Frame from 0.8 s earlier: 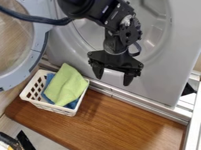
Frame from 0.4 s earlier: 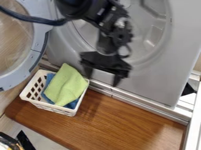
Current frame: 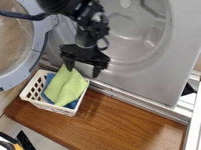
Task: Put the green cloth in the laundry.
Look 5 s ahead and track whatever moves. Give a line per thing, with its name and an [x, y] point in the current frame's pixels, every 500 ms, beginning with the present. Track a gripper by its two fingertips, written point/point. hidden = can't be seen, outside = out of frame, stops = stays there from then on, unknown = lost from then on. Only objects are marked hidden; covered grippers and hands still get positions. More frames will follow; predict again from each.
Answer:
green cloth: [66, 85] [66, 85] [66, 85] [65, 90] [65, 85] [66, 71] [82, 60] [101, 51] [112, 45] stops
black robot gripper: [70, 71]/[94, 78] [61, 80]/[84, 85] [58, 87]/[79, 91] [64, 94]/[74, 96] [64, 86]/[71, 87] [65, 70]/[72, 71] [81, 59]/[88, 61] [101, 50]/[107, 52] [112, 44]/[120, 46] [108, 41]/[121, 45] [104, 39]/[123, 43]

